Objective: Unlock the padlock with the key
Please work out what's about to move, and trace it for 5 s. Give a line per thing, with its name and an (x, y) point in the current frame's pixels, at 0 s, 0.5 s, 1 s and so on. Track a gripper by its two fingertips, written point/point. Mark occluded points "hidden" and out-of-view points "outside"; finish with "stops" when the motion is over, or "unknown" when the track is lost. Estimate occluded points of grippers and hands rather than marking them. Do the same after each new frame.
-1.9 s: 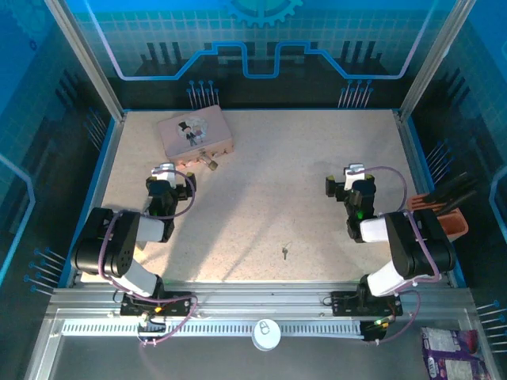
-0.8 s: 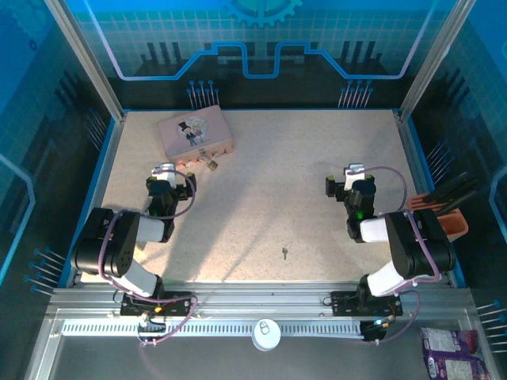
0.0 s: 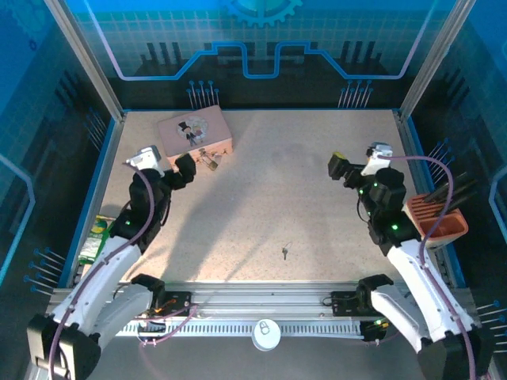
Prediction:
small key: (285, 253) (285, 253) (285, 253) (285, 253) (285, 253) (285, 253) hidden (282, 206) (275, 205) stops
robot's left gripper: (157, 165)/(185, 155) (181, 213)/(205, 206) (193, 228)/(216, 224) (196, 227)/(217, 226) (196, 227)/(217, 227) (197, 227)/(217, 227) (210, 227)/(231, 229) (239, 208)/(253, 211) (264, 206)/(273, 207) (268, 203)/(273, 203) (268, 202)/(272, 203)
robot's right gripper: (337, 154)/(366, 157) (303, 212)/(329, 210) (285, 246)/(303, 241) (277, 248)/(286, 245) (280, 250)/(287, 248) (284, 250)/(285, 250) (285, 234)/(286, 234) (285, 210)/(285, 210) (279, 208)/(279, 208) stops

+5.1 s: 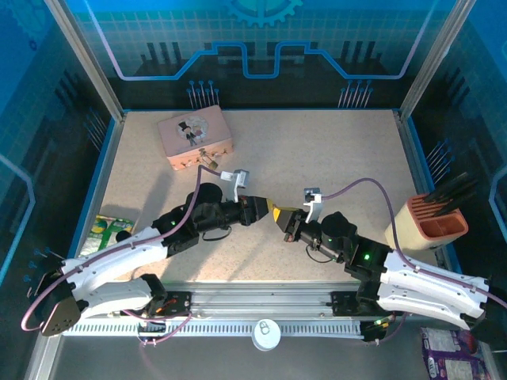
small key: (273, 204) (272, 204) (272, 204) (277, 206) hidden hidden hidden hidden (289, 207) (301, 211) (304, 218)
robot's left gripper: (269, 202)/(272, 202) (270, 202)/(271, 202) (268, 199)/(269, 199) (276, 202)/(276, 202) (277, 203)/(277, 203) (277, 202)/(277, 202) (277, 202)/(277, 202) (277, 201)/(277, 202) (253, 191)/(268, 193) (201, 180)/(225, 175) (201, 168)/(220, 159)
robot's right gripper: (276, 210)/(277, 210) (276, 210)/(277, 210) (284, 210)/(293, 208) (283, 203)/(286, 202) (279, 206)/(280, 205) (280, 206)/(280, 206) (280, 206)/(280, 206) (280, 207)/(280, 207) (293, 205)/(293, 205) (305, 214)/(306, 214) (309, 225)/(309, 225)

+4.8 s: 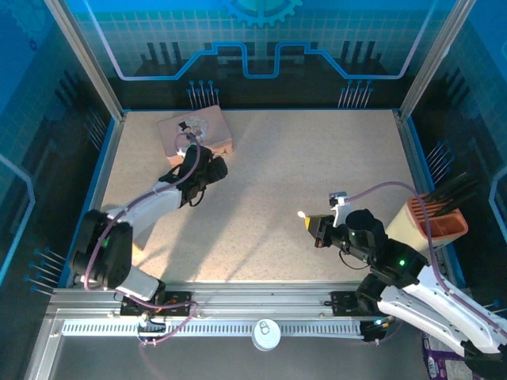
pink tin box: (196, 137) (196, 137) (196, 137) (196, 137) (196, 136) (199, 141) (227, 164) (237, 175) (241, 180) stops
small key: (303, 216) (304, 221) (304, 226) (304, 230) (306, 230) (307, 231) (311, 229) (307, 225) (304, 222) stops
robot's left gripper: (197, 174)/(219, 165) (201, 162)/(219, 154) (200, 167)/(213, 161) (203, 164)/(212, 160) (205, 164)/(211, 161) (210, 167)/(216, 165) (243, 191)/(249, 191) (254, 220)/(262, 222) (241, 224)/(255, 224) (252, 219)/(264, 218) (255, 214)/(265, 213)
robot's right gripper: (308, 218)/(308, 218) (309, 227)/(310, 227) (308, 232)/(308, 232) (308, 232)/(309, 232) (309, 232)/(309, 232) (310, 233)/(310, 233) (314, 231)/(315, 231) (312, 227)/(313, 227) (307, 224)/(307, 224) stops

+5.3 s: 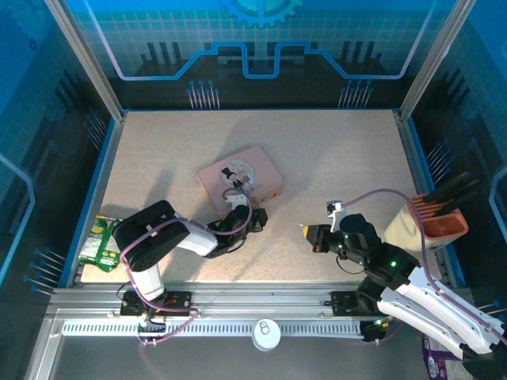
brass padlock: (258, 213) (258, 213) (257, 213) (258, 215) (259, 217) (261, 220) (261, 221) stops
small key: (303, 226) (301, 228) (295, 234) (291, 236) (285, 236) (279, 236) (272, 236) stops
robot's left gripper: (256, 213)/(263, 211) (256, 213)/(262, 212) (256, 213)/(260, 213) (259, 216)/(261, 215) (260, 216)/(262, 215) (260, 218)/(261, 217) (261, 219)/(263, 218) stops
robot's right gripper: (306, 228)/(306, 228) (304, 229)/(305, 229) (299, 233)/(299, 233) (296, 244)/(296, 244) (293, 240)/(293, 240) (282, 238)/(282, 238) (273, 237)/(273, 238) stops

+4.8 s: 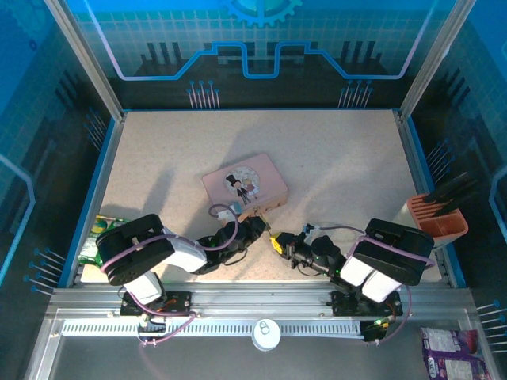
robot's right gripper: (273, 237)/(273, 238) (273, 238)/(273, 238) (273, 238)/(273, 239) (273, 238)/(273, 238) (274, 237)/(274, 238) (274, 237)/(274, 237) (273, 233)/(273, 236) (279, 219)/(281, 231) (289, 221)/(310, 220) (269, 255)/(287, 230) (264, 247)/(275, 232)

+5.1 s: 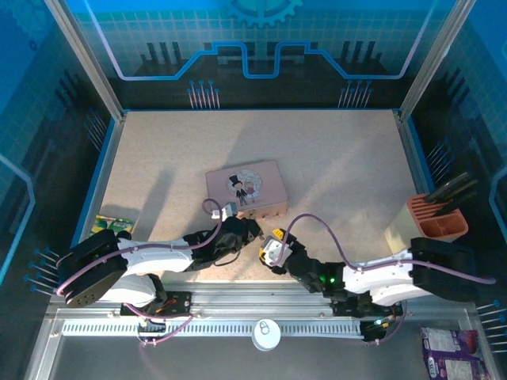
robot's left gripper: (256, 225)/(257, 224) (256, 225)/(257, 224) (256, 225)/(257, 224) (256, 224)/(258, 223) (256, 225)/(257, 224) (255, 225)/(257, 224) (256, 223)/(257, 222) (259, 226)/(260, 225) (252, 227)/(262, 219) (233, 223)/(247, 214) (209, 204)/(230, 197)
robot's right gripper: (263, 247)/(274, 232) (258, 247)/(266, 236) (258, 243)/(262, 238) (260, 241)/(263, 237) (261, 239)/(264, 236) (262, 237)/(263, 236) (264, 235)/(264, 234) (266, 237)/(267, 237) (268, 238)/(268, 238) (272, 239)/(272, 239) (268, 237)/(279, 236)

